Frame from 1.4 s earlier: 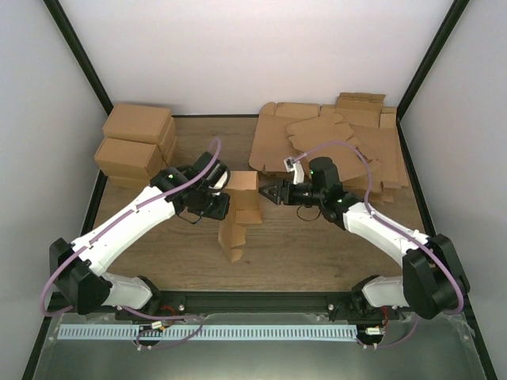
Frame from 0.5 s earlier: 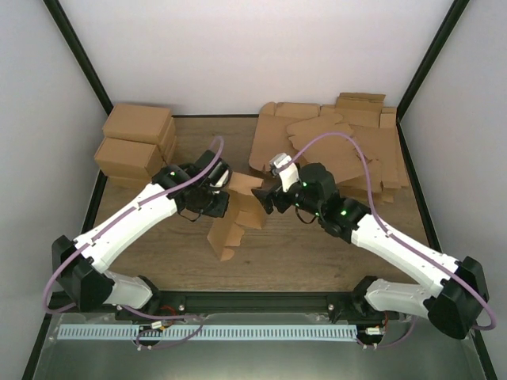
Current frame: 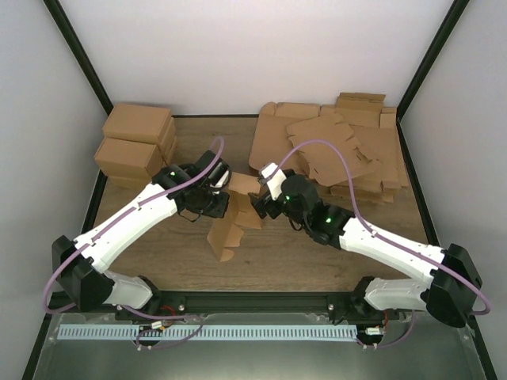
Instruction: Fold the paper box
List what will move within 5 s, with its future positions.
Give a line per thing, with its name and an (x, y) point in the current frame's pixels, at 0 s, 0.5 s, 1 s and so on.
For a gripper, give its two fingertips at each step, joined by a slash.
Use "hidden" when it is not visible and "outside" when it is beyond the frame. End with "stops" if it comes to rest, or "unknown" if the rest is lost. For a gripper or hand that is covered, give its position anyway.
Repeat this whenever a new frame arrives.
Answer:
robot's left gripper: (219, 208)/(219, 209) (219, 208)/(220, 209) (220, 209)/(221, 210) (221, 209)/(222, 209) (221, 209)/(222, 209) (222, 209)/(222, 209) (222, 209)/(223, 209) (224, 210)/(224, 210) (218, 199)/(232, 201) (204, 188)/(214, 185) (225, 189)/(232, 186)
robot's right gripper: (249, 195)/(275, 173) (249, 199)/(274, 178) (251, 184)/(280, 168) (261, 184)/(288, 174) (260, 200)/(282, 189) (276, 200)/(289, 197) (270, 202)/(280, 200) (264, 196)/(273, 195) stops

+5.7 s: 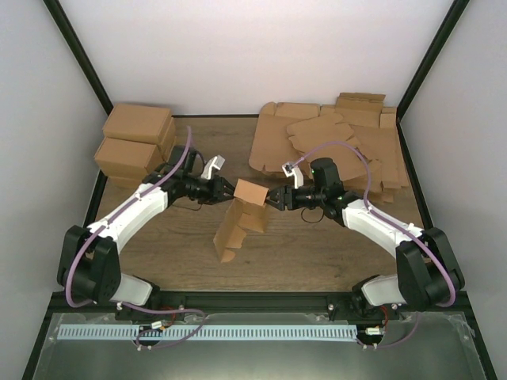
robot's left gripper: (235, 196)/(239, 194) (235, 196)/(239, 195) (235, 195)/(239, 194) (235, 195)/(238, 194) (231, 195)/(237, 193) (219, 189)/(231, 188) (217, 197)/(242, 206) (220, 202)/(246, 217) (224, 206)/(249, 220) (223, 204)/(236, 208) (229, 204)/(231, 205)
robot's right gripper: (263, 198)/(271, 197) (263, 199)/(271, 197) (266, 199)/(277, 195) (269, 192)/(281, 184) (250, 189)/(262, 177) (251, 194)/(263, 183) (251, 194)/(263, 183) (252, 196)/(264, 184) (252, 196)/(265, 184) (251, 198)/(264, 185) (250, 202)/(261, 190)

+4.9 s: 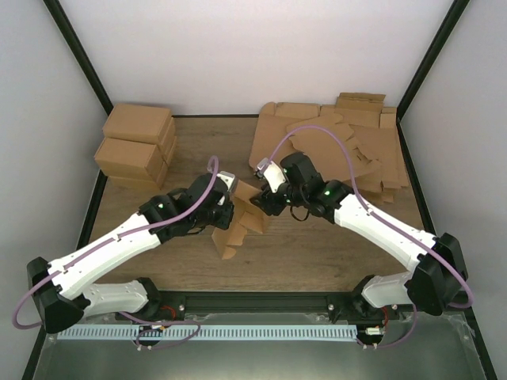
robot's left gripper: (228, 205)/(232, 207) (229, 202)/(229, 202) (230, 201)/(230, 201) (231, 199)/(231, 199) (230, 189)/(230, 189) (230, 174)/(232, 174) (214, 165)/(237, 168) (206, 193)/(230, 196) (207, 203)/(231, 205) (208, 201)/(231, 203) (198, 198)/(223, 198)
robot's right gripper: (251, 201)/(262, 189) (250, 204)/(262, 190) (248, 202)/(262, 186) (249, 199)/(263, 183) (252, 196)/(264, 183) (253, 196)/(256, 193) (266, 212)/(267, 211) (273, 224)/(276, 223) (268, 223)/(275, 219) (270, 220)/(271, 219) (257, 220)/(274, 211)

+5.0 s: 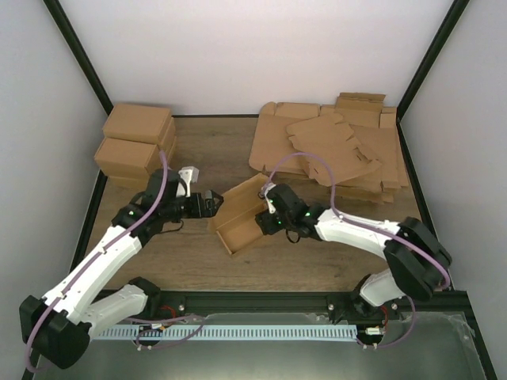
robot's left gripper: (198, 200)/(223, 199) (199, 224)/(221, 219) (206, 229)/(220, 225) (210, 220)/(218, 218) (210, 213)/(218, 212) (210, 213)/(216, 212) (214, 206)/(220, 206) (211, 204)/(222, 203) (205, 210)/(215, 209) (208, 212)/(212, 212) (214, 217)/(215, 216)
robot's right gripper: (257, 220)/(274, 210) (260, 205)/(283, 192) (256, 194)/(275, 181) (261, 203)/(269, 196) (257, 200)/(275, 188) (259, 184)/(271, 175) (262, 202)/(268, 197) (265, 205)/(271, 201) (267, 203)/(276, 199) (268, 206)/(273, 203) (265, 210)/(268, 209)

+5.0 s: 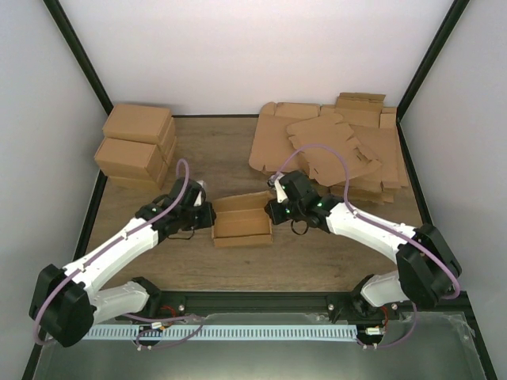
brown cardboard box: (242, 219) (241, 222) (243, 221) (246, 224) (248, 225) (249, 225) (249, 225) (250, 227) (250, 232) stops
robot's left gripper: (214, 216)/(215, 216) (216, 219)/(217, 219) (215, 221)/(216, 220) (203, 235)/(225, 231) (197, 206)/(223, 206) (219, 224)/(236, 223) (221, 225)/(237, 224) (221, 230)/(236, 229) (221, 235)/(234, 233) (214, 237)/(229, 234) (218, 248)/(227, 245)
robot's right gripper: (265, 210)/(268, 209) (265, 214)/(268, 213) (263, 211)/(267, 211) (268, 220)/(271, 220) (271, 221)/(273, 220) (265, 227)/(282, 220) (263, 227)/(287, 215) (264, 204)/(277, 203) (267, 222)/(276, 221) (270, 223)/(282, 221) (268, 225)/(277, 224)

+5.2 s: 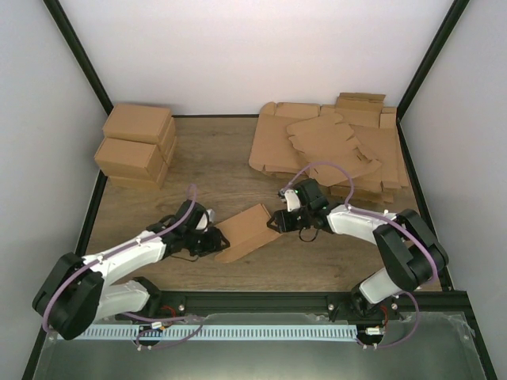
robot's left gripper: (221, 247)/(229, 244) (221, 233)/(232, 230) (206, 215)/(230, 213) (213, 211)/(238, 214) (219, 203)/(241, 205) (227, 198)/(247, 197) (231, 207)/(249, 204) (235, 213)/(251, 210) (228, 212)/(247, 209) (223, 204)/(244, 202) (212, 218)/(232, 210)
robot's right gripper: (267, 225)/(276, 224) (269, 222)/(278, 221) (271, 222)/(289, 219) (273, 224)/(292, 221) (276, 239)/(287, 239) (280, 261)/(280, 261) (275, 247)/(275, 247) (271, 235)/(271, 235) (276, 232)/(279, 234) (289, 232)/(299, 236) (279, 192)/(298, 193)

